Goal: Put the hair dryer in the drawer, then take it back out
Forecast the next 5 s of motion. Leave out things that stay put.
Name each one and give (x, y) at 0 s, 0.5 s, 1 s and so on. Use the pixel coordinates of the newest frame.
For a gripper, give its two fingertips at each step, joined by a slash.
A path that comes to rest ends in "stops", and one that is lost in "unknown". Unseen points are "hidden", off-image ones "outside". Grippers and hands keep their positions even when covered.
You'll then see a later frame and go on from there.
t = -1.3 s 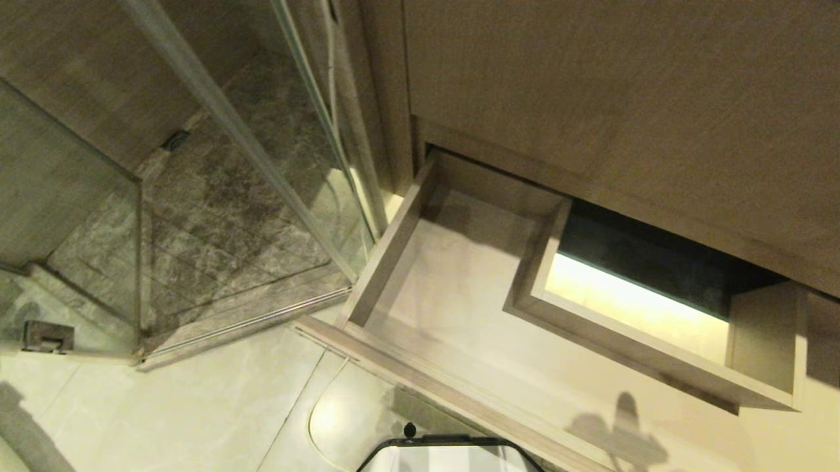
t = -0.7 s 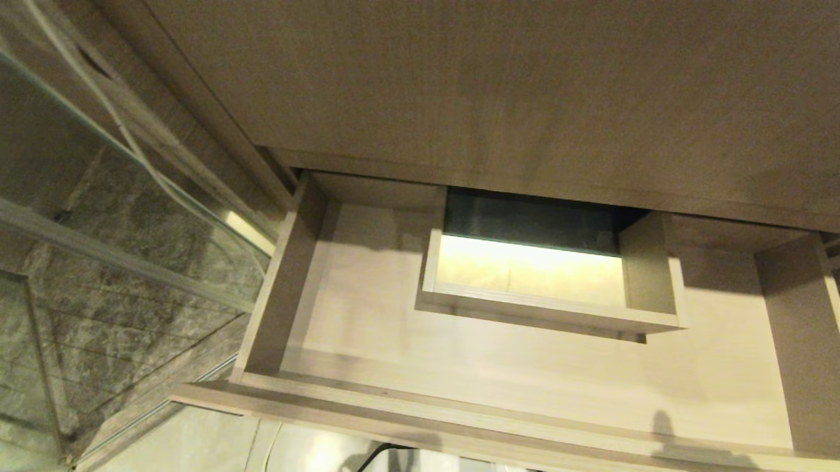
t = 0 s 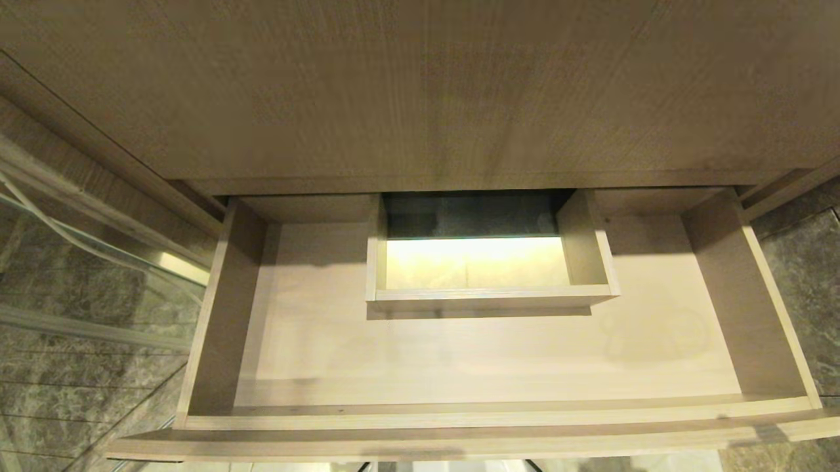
light wooden drawer: (487, 328) (487, 328) (487, 328) (487, 328) (487, 328) (487, 328) (486, 318) (484, 299) (482, 280) (479, 234) (482, 211)
robot's right gripper: outside outside outside outside (826, 403)/(828, 402) outside outside (839, 454)/outside (809, 392)/(811, 391) (777, 248)/(779, 247) (800, 290)/(802, 289)

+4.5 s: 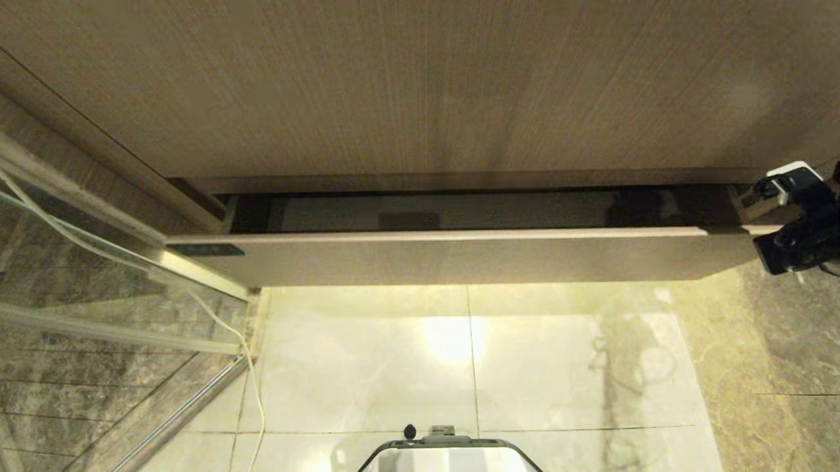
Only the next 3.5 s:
light wooden drawer: (479, 231) (482, 211) stops
robot's right gripper: (777, 244)/(779, 243) (804, 293)/(806, 292) (830, 338)/(833, 337) outside outside outside outside outside

